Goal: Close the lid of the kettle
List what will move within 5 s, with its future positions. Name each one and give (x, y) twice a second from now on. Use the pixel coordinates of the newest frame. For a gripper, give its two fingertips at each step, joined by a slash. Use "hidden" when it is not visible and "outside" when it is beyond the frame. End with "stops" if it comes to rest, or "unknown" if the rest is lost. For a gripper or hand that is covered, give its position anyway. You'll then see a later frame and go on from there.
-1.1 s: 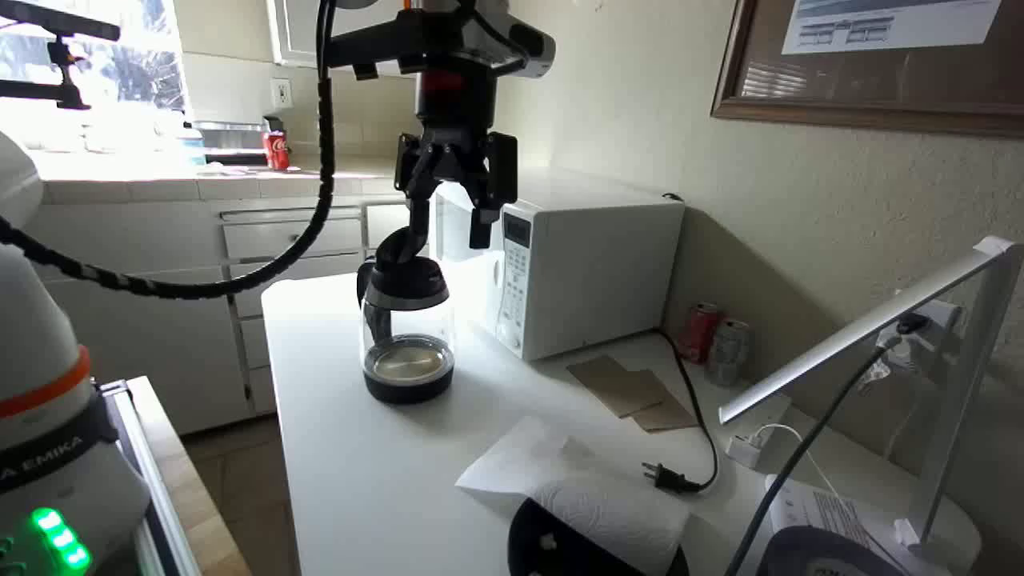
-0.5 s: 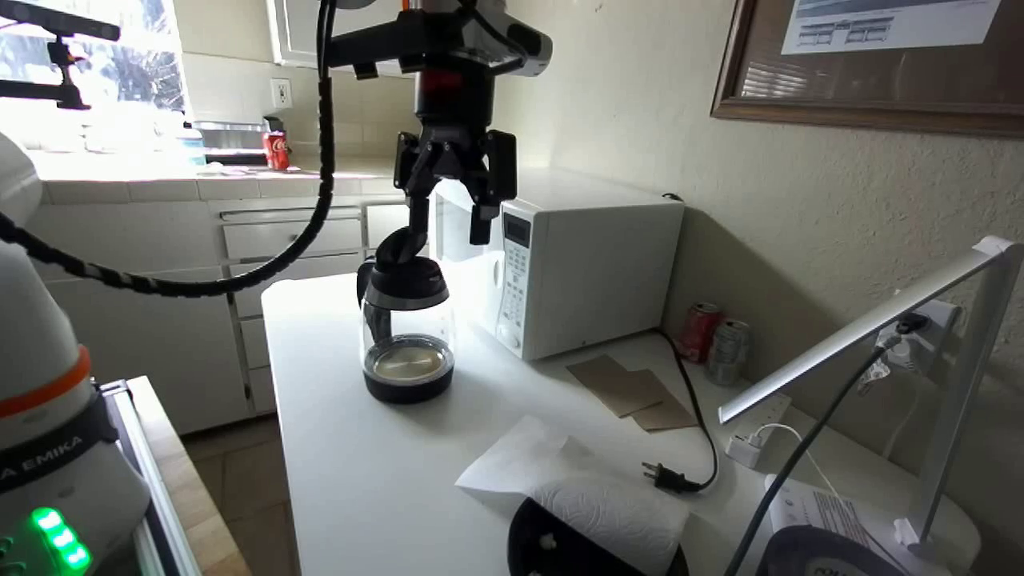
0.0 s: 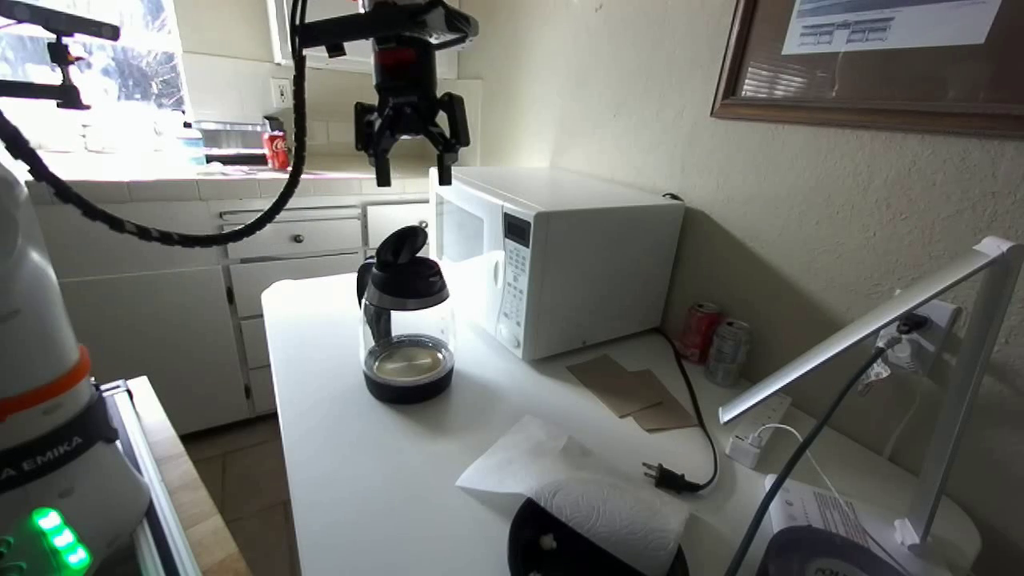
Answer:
black kettle lid: (400, 246) (400, 246) (400, 246) (400, 246) (400, 246) (402, 249) (404, 261) stops
gripper: (446, 186)/(389, 188) (419, 177)/(364, 178) (423, 191)/(374, 190) (406, 209)/(387, 208) (398, 219)/(398, 219) (409, 230)/(408, 230) (419, 246)/(418, 246) (420, 263)/(419, 262) (421, 263)/(421, 263) (425, 249)/(424, 249) (438, 227)/(412, 226)

